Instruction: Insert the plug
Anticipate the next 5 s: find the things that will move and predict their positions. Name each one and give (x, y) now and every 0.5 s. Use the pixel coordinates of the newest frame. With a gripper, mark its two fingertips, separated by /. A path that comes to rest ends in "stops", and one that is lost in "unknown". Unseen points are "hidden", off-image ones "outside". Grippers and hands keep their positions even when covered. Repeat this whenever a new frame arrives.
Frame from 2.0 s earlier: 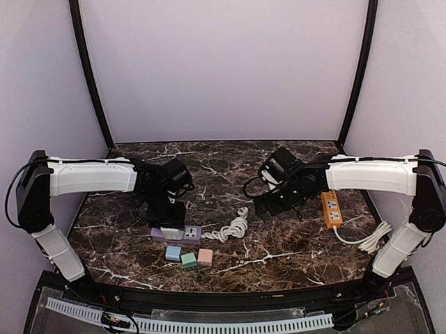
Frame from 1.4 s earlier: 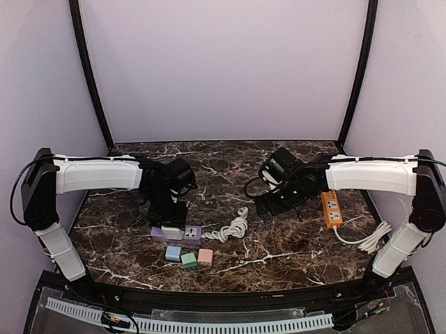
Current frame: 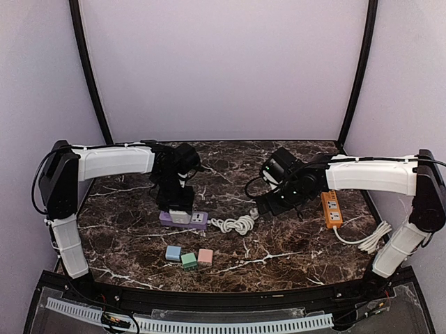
robot's left gripper: (173, 215)/(189, 215) (173, 214)/(189, 215) (173, 215)/(189, 215) (173, 212)/(191, 213) (173, 203)/(196, 204) (169, 197)/(185, 198) (173, 205)/(186, 206) (174, 206)/(186, 207) (173, 205)/(187, 206) (170, 184)/(188, 186) (154, 201)/(176, 206)

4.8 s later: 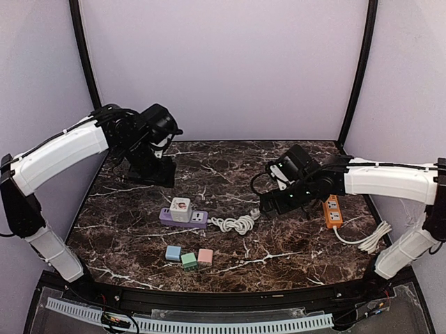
blue plug: (173, 253) (173, 253) (173, 253) hidden hidden hidden hidden hidden (203, 195) (213, 192) (225, 188)
robot's left gripper: (153, 184)/(173, 186) (153, 232)/(175, 239) (160, 251)/(179, 258) (166, 254)/(182, 259) (163, 251)/(181, 256) (161, 250)/(176, 256) (168, 253)/(177, 257) (174, 235)/(184, 240) (190, 203)/(200, 208) (204, 197)/(215, 201) (217, 192)/(227, 196)
robot's right gripper: (261, 210)/(286, 200) (258, 210)/(283, 199) (257, 212)/(281, 200) (257, 212)/(281, 200) (258, 212)/(282, 199) (258, 213)/(282, 200) (258, 214)/(281, 201) (256, 209)/(279, 196) (242, 199)/(261, 186) (233, 180)/(250, 176) (236, 167)/(251, 171)

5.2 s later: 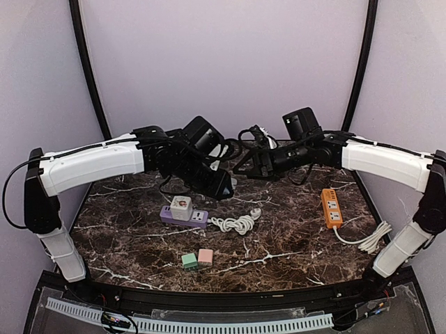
blue plug: (229, 186) (234, 184) (238, 184) (240, 184) (244, 178) (255, 169) (257, 164) (254, 167) (251, 168) (246, 170) (237, 175)
robot's left gripper: (220, 191)/(230, 194) (226, 187)/(237, 189) (229, 187)/(239, 190) (223, 183)/(249, 191) (203, 168)/(228, 177) (207, 165)/(220, 176) (234, 161)/(238, 165) (242, 163)/(244, 167) (241, 163)/(244, 168) (246, 167)/(248, 170) (247, 168)/(248, 169)
robot's right gripper: (234, 171)/(247, 176) (234, 175)/(244, 180) (235, 179)/(239, 181) (237, 179)/(240, 181) (250, 170)/(253, 171) (263, 167)/(261, 167) (264, 163)/(261, 162) (260, 168)/(256, 166) (258, 169)/(254, 167) (253, 167)/(250, 166) (254, 169)/(249, 166)

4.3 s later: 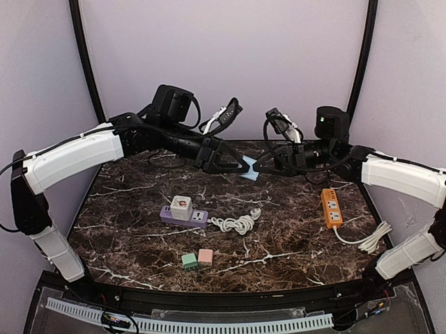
blue plug: (249, 168) (240, 173) (231, 178) (221, 182) (205, 188) (197, 196) (196, 203) (198, 206) (197, 207) stops
robot's left gripper: (245, 165)/(247, 169) (247, 167)/(248, 169) (242, 174)/(243, 177) (217, 179)/(218, 185) (200, 179)/(200, 187) (196, 197)/(195, 204) (200, 203)/(198, 210) (200, 206)/(198, 213) (199, 206)/(197, 213) stops
robot's right gripper: (254, 168)/(251, 167) (253, 168)/(250, 166) (257, 173)/(252, 167) (270, 180)/(271, 171) (273, 190)/(278, 180) (272, 194)/(278, 185) (272, 196)/(279, 188) (273, 201)/(280, 192) (271, 202)/(279, 193) stops

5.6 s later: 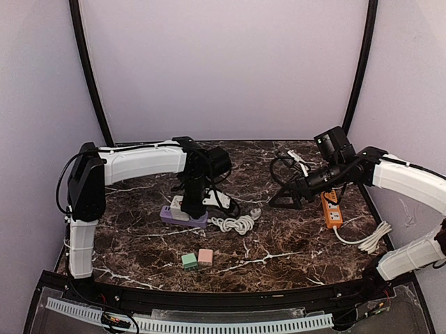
robot's left gripper: (197, 211)/(196, 218) (198, 212)/(196, 218) (197, 211)/(196, 217) (196, 210)/(195, 216) (197, 211)/(196, 217) (197, 210)/(196, 216) (203, 199)/(201, 219) (203, 179)/(203, 207) (173, 177)/(180, 207) (157, 176)/(171, 204) (150, 176)/(168, 202)
robot's right gripper: (270, 204)/(278, 194) (270, 204)/(278, 194) (270, 204)/(278, 194) (269, 205)/(278, 196) (268, 207)/(276, 198) (268, 207)/(276, 198) (268, 205)/(276, 196) (268, 204)/(277, 195) (264, 206)/(273, 198) (247, 213)/(259, 203) (229, 221)/(244, 208)

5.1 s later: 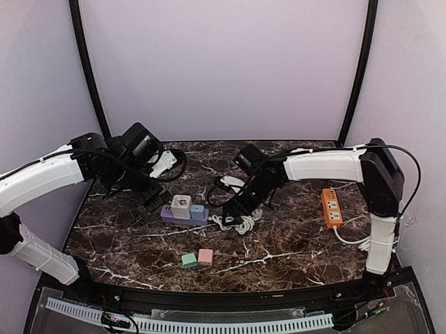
purple power strip: (185, 216) (185, 215) (190, 209) (205, 181) (217, 172) (230, 163) (242, 155) stops
white cube adapter: (181, 207) (181, 207) (187, 199) (203, 171) (216, 163) (229, 154) (242, 145) stops
blue plug: (198, 212) (198, 213) (203, 205) (217, 176) (229, 168) (241, 160) (253, 152) stops
coiled white cord of purple strip: (236, 223) (238, 226) (239, 227) (244, 195) (254, 188) (264, 181) (273, 174) stops
robot's left gripper: (149, 175)/(167, 201) (141, 175)/(161, 199) (132, 178)/(153, 201) (129, 184)/(151, 205) (129, 176)/(155, 193) (127, 174)/(155, 189) (130, 175)/(157, 190) (150, 178)/(174, 192) (152, 179)/(175, 193) (162, 182)/(185, 193) (165, 183)/(187, 193)
robot's right gripper: (224, 225)/(239, 210) (223, 232)/(230, 225) (223, 225)/(225, 223) (232, 190)/(235, 189) (261, 169)/(264, 169) (261, 173)/(280, 168) (274, 155)/(295, 151) (301, 180)/(326, 180) (314, 202)/(339, 204) (319, 208)/(342, 209) (324, 209)/(335, 209)

